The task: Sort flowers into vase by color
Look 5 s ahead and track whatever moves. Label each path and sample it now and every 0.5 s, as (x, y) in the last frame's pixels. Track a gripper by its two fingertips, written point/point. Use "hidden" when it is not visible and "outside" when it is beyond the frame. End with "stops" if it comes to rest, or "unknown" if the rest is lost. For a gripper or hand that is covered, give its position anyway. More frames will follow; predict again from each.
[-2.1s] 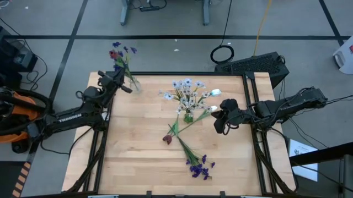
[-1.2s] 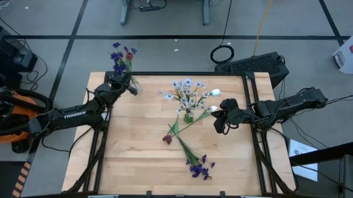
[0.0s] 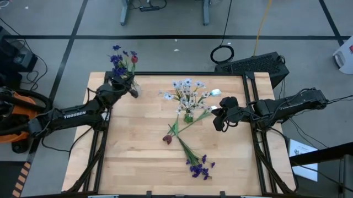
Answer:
robot's left gripper: (134, 75)/(134, 75) (134, 78)/(135, 78) (133, 77)/(136, 79) (132, 78)/(135, 80) (139, 87)/(142, 89) (151, 105)/(154, 107) (163, 119)/(165, 123) (178, 132)/(177, 137) (185, 137)/(183, 141) (181, 137)/(179, 140) (180, 138)/(178, 141)
robot's right gripper: (212, 111)/(212, 111) (212, 111)/(212, 111) (212, 111)/(212, 111) (212, 111)/(212, 111) (219, 115)/(219, 115) (230, 114)/(230, 114) (233, 115)/(233, 115) (231, 119)/(231, 119) stops

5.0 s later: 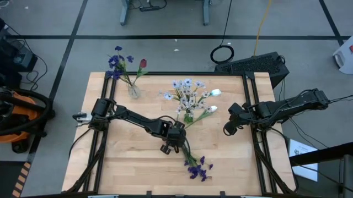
purple iris bunch: (193, 159) (200, 156) (196, 145) (166, 111) (141, 82) (134, 72) (132, 66) (128, 64) (124, 63) stops
robot's left gripper: (180, 138)/(178, 141) (179, 147)/(179, 147) (178, 141)/(178, 141) (154, 118)/(154, 118) (131, 94)/(131, 94) (141, 94)/(141, 94) (138, 79)/(138, 79) (129, 78)/(129, 78) (127, 75)/(127, 75) stops
robot's right gripper: (230, 119)/(230, 119) (229, 119)/(229, 119) (229, 119)/(229, 119) (226, 119)/(226, 119) (222, 119)/(222, 119) (219, 115)/(219, 115) stops

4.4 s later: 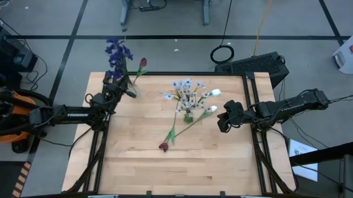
purple iris bunch: (121, 62) (122, 62) (123, 62) (124, 62) (128, 64) (132, 66) (136, 68) (134, 67) (134, 68) (138, 73) (138, 73)
robot's left gripper: (128, 74)/(129, 74) (128, 73)/(128, 73) (128, 74)/(129, 74) (129, 74)/(129, 74) (133, 77)/(134, 77) (134, 78)/(135, 79) (133, 78)/(136, 80) (135, 78)/(137, 79) (135, 78)/(136, 79) (138, 83)/(138, 84) (138, 85)/(139, 85)

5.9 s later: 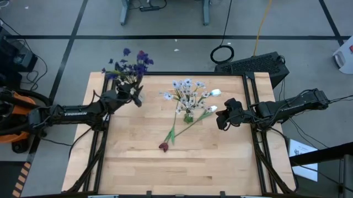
robot's left gripper: (139, 82)/(143, 86) (141, 83)/(145, 88) (137, 79)/(142, 83) (135, 74)/(141, 78) (128, 67)/(134, 70) (134, 70)/(139, 74) (157, 100)/(158, 102) (154, 120)/(154, 120) (140, 128)/(140, 128) (134, 130)/(134, 130) (134, 130)/(134, 130)
robot's right gripper: (216, 113)/(216, 113) (216, 113)/(216, 113) (216, 112)/(216, 112) (216, 111)/(216, 111) (216, 111)/(216, 111) (217, 111)/(217, 111) (224, 116)/(224, 116) (226, 118)/(226, 118) (216, 129)/(216, 129) (195, 134)/(195, 134) (179, 131)/(179, 131)

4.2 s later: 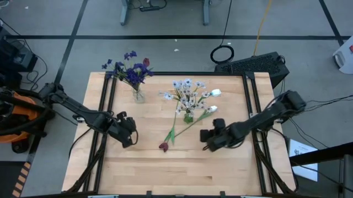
white tulip: (197, 120) (199, 120) (200, 121) (203, 123) (204, 124) (205, 125) (207, 128) (210, 131) (217, 143) (214, 148) (200, 136)
robot's right gripper: (210, 134)/(210, 134) (187, 133)/(187, 133) (177, 132)/(177, 132) (192, 142)/(192, 142) (221, 143)/(221, 143) (212, 136)/(219, 137) (204, 124)/(211, 125) (207, 123)/(210, 124) (218, 143)/(218, 143) (209, 150)/(209, 150) (198, 138)/(198, 138)

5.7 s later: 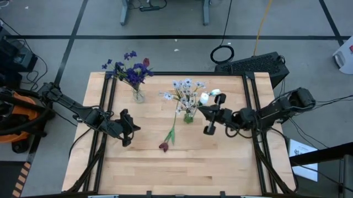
white tulip: (201, 112) (194, 107) (192, 106) (191, 108) (191, 110) stops
robot's left gripper: (141, 129)/(141, 129) (141, 128)/(141, 128) (141, 128)/(141, 128) (141, 128)/(141, 128) (141, 128)/(141, 128) (142, 128)/(142, 128) (144, 131)/(144, 131) (149, 130)/(149, 130) (159, 130)/(159, 130) (169, 126)/(168, 126) (172, 134)/(169, 133)
robot's right gripper: (198, 106)/(198, 106) (193, 101)/(193, 101) (188, 104)/(188, 104) (189, 106)/(189, 106) (189, 111)/(189, 111) (190, 113)/(191, 110) (198, 118)/(199, 114) (211, 125)/(211, 124) (215, 127)/(215, 126) (215, 129)/(215, 129) (213, 134)/(213, 134)

